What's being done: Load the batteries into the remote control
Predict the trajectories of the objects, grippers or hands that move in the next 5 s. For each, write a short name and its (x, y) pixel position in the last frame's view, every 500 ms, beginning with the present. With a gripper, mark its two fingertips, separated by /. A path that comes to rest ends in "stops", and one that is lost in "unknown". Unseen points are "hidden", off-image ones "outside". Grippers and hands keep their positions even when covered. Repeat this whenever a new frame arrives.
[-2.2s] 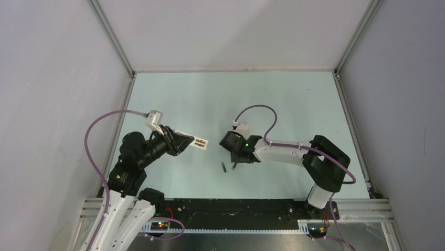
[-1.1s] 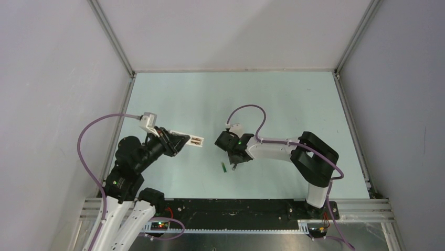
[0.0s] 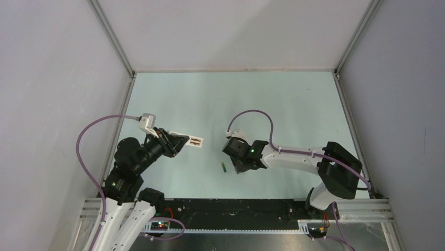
white remote control: (185, 138) (178, 135) (177, 136) (184, 139) (198, 143) (208, 143) (211, 141) stops
black battery: hidden hidden hidden hidden (250, 139) (237, 141) (220, 143) hidden hidden hidden hidden
robot's left gripper: (185, 135)/(188, 136) (180, 132)/(183, 133) (178, 133)/(181, 133) (179, 133)/(183, 134) (199, 143)/(201, 145) (213, 139)/(214, 140) stops
robot's right gripper: (239, 168)/(246, 165) (234, 174)/(239, 167) (238, 174)/(240, 169) (238, 171)/(239, 170) (243, 147)/(244, 146) (237, 142)/(238, 141) (219, 141)/(220, 140) (216, 149)/(217, 147) stops

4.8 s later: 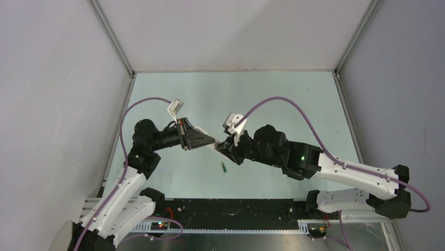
robot's right gripper: (217, 147)/(218, 146) (218, 148)/(219, 146) (219, 149)/(219, 148) (218, 151)/(219, 150) (219, 152)/(220, 150) (216, 155)/(222, 146) (223, 147)/(238, 133) (219, 142)/(235, 143) (216, 141)/(231, 145) (215, 144)/(227, 147) (216, 145)/(226, 147)

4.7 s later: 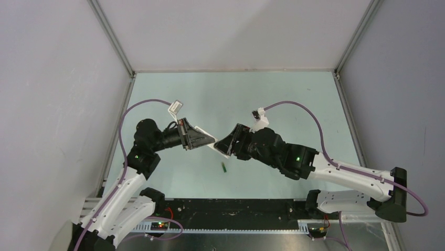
robot's right gripper: (216, 144)/(227, 147) (216, 145)/(226, 147) (217, 144)/(225, 145) (214, 144)/(223, 145) (216, 142)/(228, 142) (219, 143)/(228, 143) (218, 146)/(225, 145) (219, 144)/(227, 144) (222, 145)/(232, 143) (225, 146)/(231, 145) (225, 148)/(229, 147)

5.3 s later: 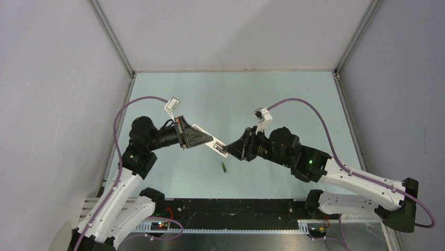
white remote control: (210, 141) (207, 141) (203, 141) (200, 140) (195, 137) (192, 138) (194, 145) (205, 150) (221, 144) (230, 142) (232, 145)
black battery: (220, 150) (216, 150) (212, 150) (208, 147) (203, 143) (201, 144) (202, 151) (212, 158) (226, 154) (235, 152) (236, 155)
green battery: (224, 167) (224, 167) (224, 167) hidden hidden hidden hidden (241, 149) (243, 152) (242, 156) (241, 157)
robot's left gripper: (212, 137)/(213, 137) (211, 138)/(212, 139) (205, 139)/(206, 140) (199, 135)/(201, 135) (194, 134)/(196, 134) (190, 135)/(192, 134) (193, 144)/(194, 143) (205, 155)/(206, 154) (224, 141)/(225, 140) (233, 142)/(234, 141) (235, 145)/(236, 144)
robot's right gripper: (225, 148)/(228, 147) (233, 141)/(245, 138) (242, 149)/(250, 149) (226, 172)/(235, 169) (218, 171)/(227, 168) (223, 168)/(225, 167) (230, 165)/(230, 165) (240, 152)/(240, 151) (244, 153)/(244, 153) (244, 158)/(244, 158) (243, 159)/(243, 158)

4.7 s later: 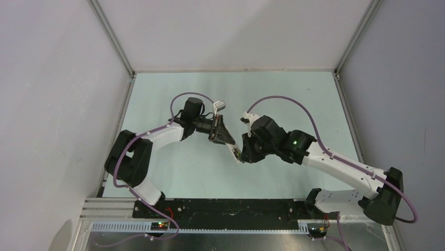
robot's right gripper: (242, 158)/(242, 158) (243, 158)/(244, 158) (243, 158)/(243, 158) (241, 155)/(242, 155) (239, 154)/(244, 153) (244, 151)/(248, 150) (245, 159)/(250, 158) (242, 157)/(246, 156) (243, 159)/(247, 159) (242, 158)/(245, 158) (241, 157)/(243, 157)

